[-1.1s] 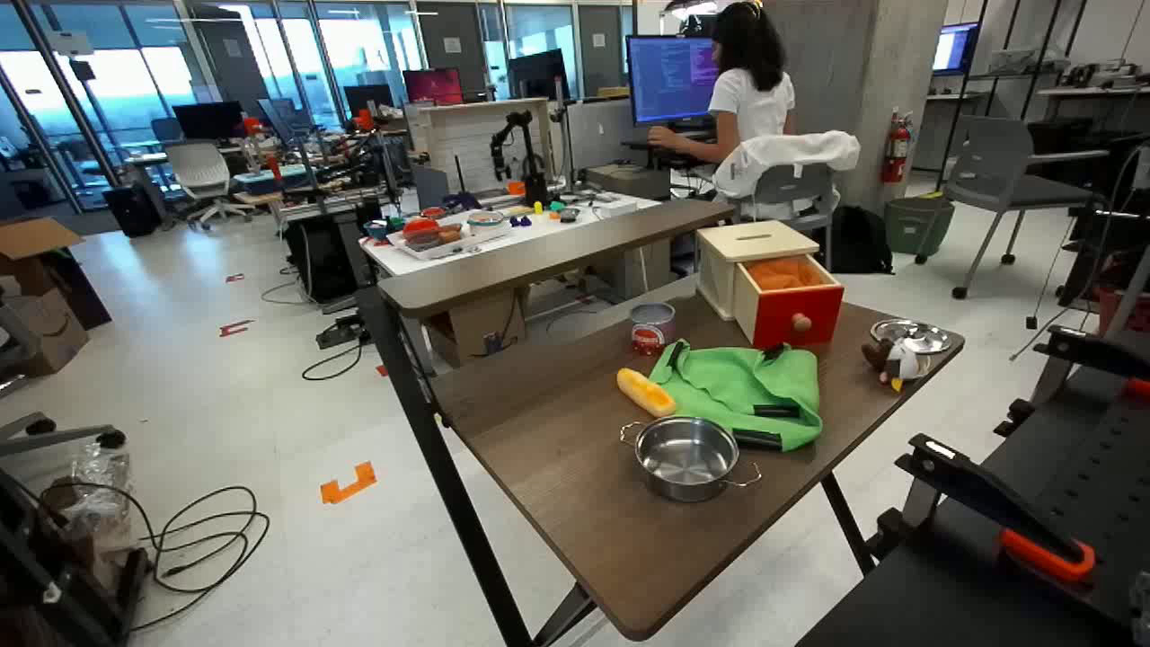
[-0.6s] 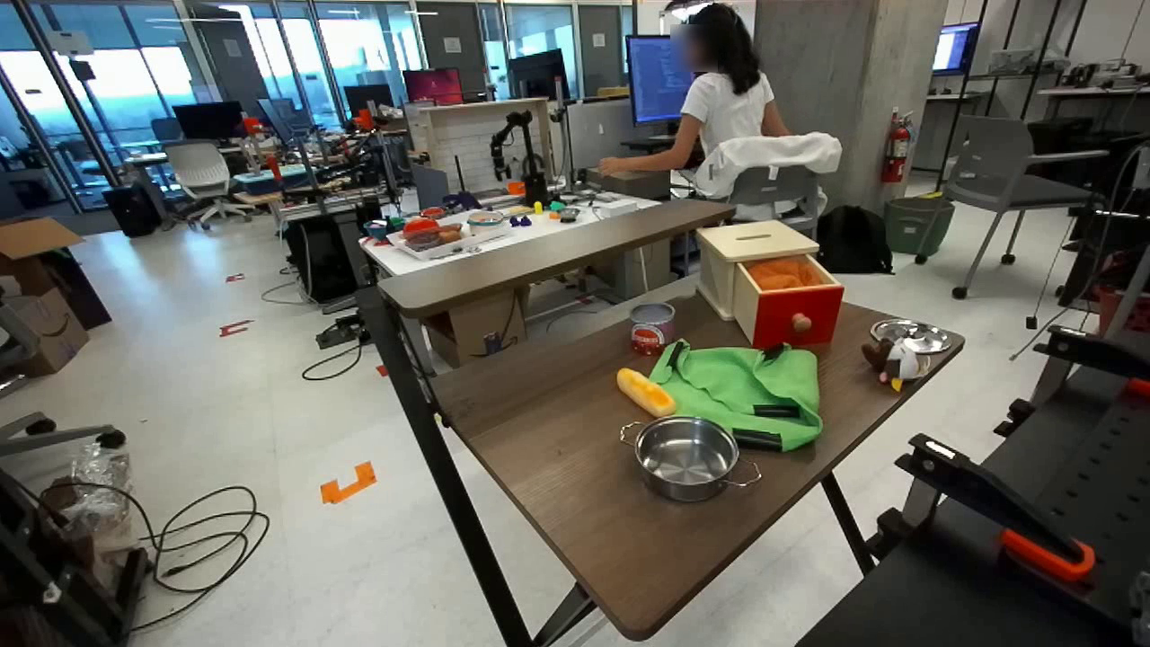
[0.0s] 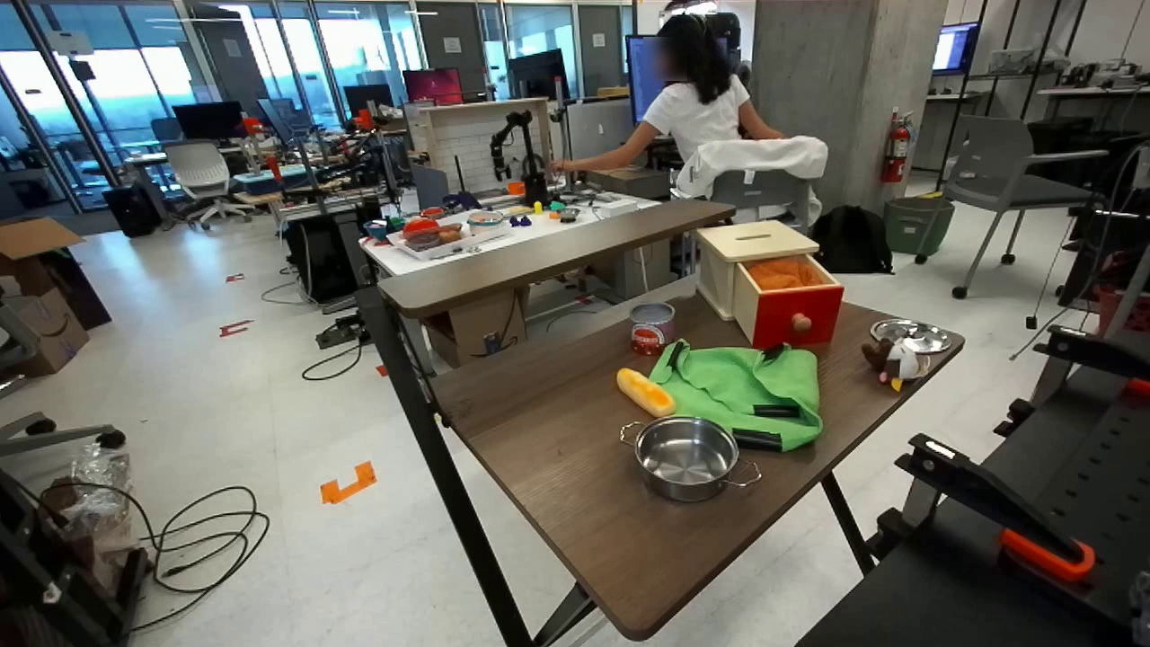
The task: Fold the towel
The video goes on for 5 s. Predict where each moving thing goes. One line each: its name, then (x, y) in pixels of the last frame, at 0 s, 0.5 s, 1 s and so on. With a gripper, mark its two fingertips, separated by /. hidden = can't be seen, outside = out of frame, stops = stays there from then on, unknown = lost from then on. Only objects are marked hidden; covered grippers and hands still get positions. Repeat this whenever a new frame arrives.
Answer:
green towel: (740, 394) (740, 394) (740, 394) (740, 394) (740, 394) (740, 394) (740, 394) (740, 394) (736, 392) (720, 382) (720, 372)
yellow toy bread roll: (645, 392) (645, 392) (645, 392) (645, 392) (645, 392) (645, 392) (645, 392) (645, 392) (642, 391) (630, 390) (616, 394)
gripper: outside outside/(1142, 98) (988, 202)/(913, 212) (849, 245)/(774, 249) (777, 294)/(704, 296) (733, 326)/(665, 327) (720, 340)/(656, 340) (689, 352)/(657, 352) (670, 352)/(668, 352) (649, 311)/(647, 311) (700, 281)/(697, 281)

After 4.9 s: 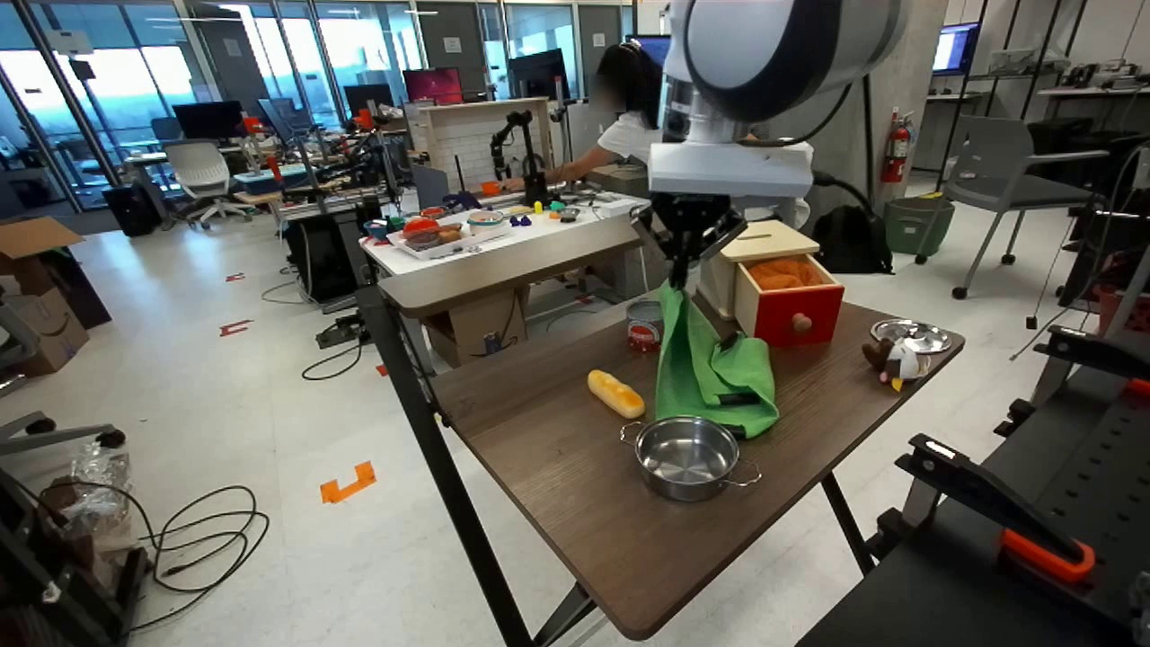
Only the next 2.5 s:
green towel: (712, 372) (748, 373) (841, 395) (840, 403) (838, 412) (837, 417)
gripper: (677, 283)/(674, 283) (792, 294)/(789, 295) (906, 341)/(903, 341) (942, 378)/(938, 379) (974, 382)/(925, 395) (987, 361)/(900, 384)

